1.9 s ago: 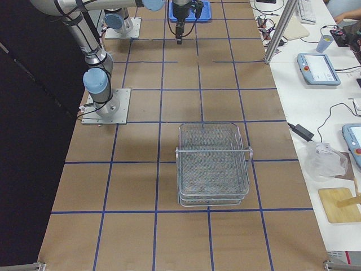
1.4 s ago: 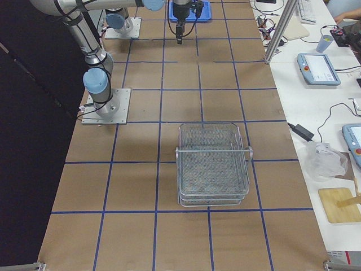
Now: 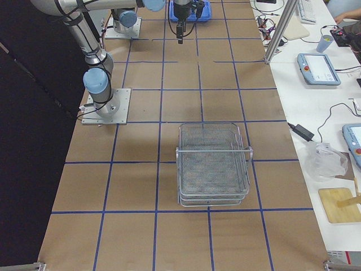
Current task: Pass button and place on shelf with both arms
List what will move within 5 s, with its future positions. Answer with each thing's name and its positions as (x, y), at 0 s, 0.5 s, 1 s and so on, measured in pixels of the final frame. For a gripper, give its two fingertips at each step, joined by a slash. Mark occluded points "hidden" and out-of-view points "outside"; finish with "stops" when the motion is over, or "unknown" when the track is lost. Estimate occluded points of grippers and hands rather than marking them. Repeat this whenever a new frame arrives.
black robot gripper: (180, 43)/(180, 39) (181, 44)/(181, 40) (182, 45)/(182, 40) (186, 44)/(187, 40) (191, 42)/(194, 39) (198, 39)/(200, 35) (204, 36)/(206, 32) (205, 31)/(206, 27) (203, 26)/(203, 21) (202, 23)/(202, 18) (201, 21)/(201, 16)

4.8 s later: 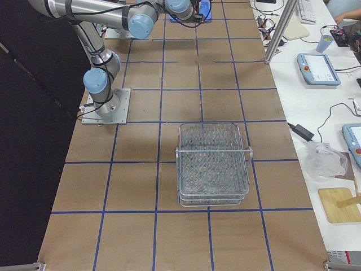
red push button: hidden hidden hidden hidden hidden hidden hidden (211, 92) (211, 101) (212, 117) (212, 130)
black robot gripper: (201, 21)/(201, 16) (200, 20)/(201, 15) (200, 18)/(200, 14) (200, 18)/(200, 15) (200, 20)/(201, 17) (201, 22)/(201, 19) (203, 43)/(204, 40) (207, 81)/(208, 78) (209, 105)/(210, 102) (209, 120)/(210, 117) (210, 133)/(210, 129)

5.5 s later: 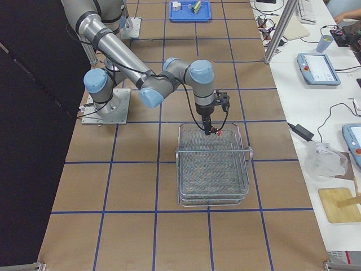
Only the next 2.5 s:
black robot gripper: (208, 135)/(208, 128) (196, 101)/(196, 95) (183, 68)/(183, 62) (177, 51)/(177, 46) (176, 50)/(176, 45) (174, 48)/(174, 43)

